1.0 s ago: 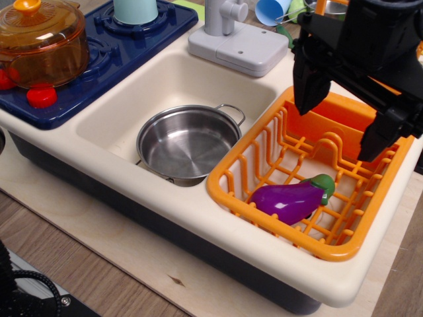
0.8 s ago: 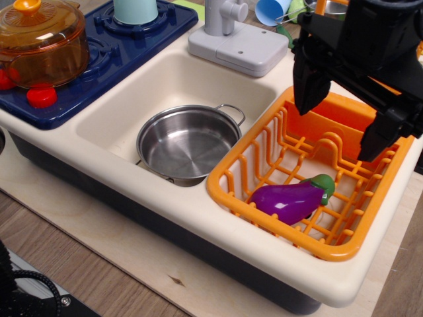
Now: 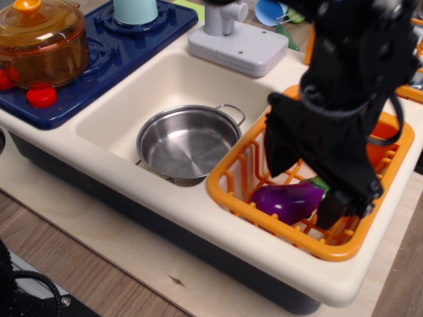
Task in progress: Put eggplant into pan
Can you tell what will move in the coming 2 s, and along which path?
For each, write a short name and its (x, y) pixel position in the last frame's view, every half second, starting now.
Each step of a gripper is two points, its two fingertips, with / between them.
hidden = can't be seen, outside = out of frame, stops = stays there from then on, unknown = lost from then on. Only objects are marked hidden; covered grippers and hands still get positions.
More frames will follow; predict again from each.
purple toy eggplant: (292, 200) (292, 199) (290, 195) (278, 136) (209, 93)
black robot gripper: (274, 176)/(323, 227) (261, 193)/(300, 230) (264, 197)/(295, 225) (253, 133)/(291, 163) (188, 90)/(221, 119)

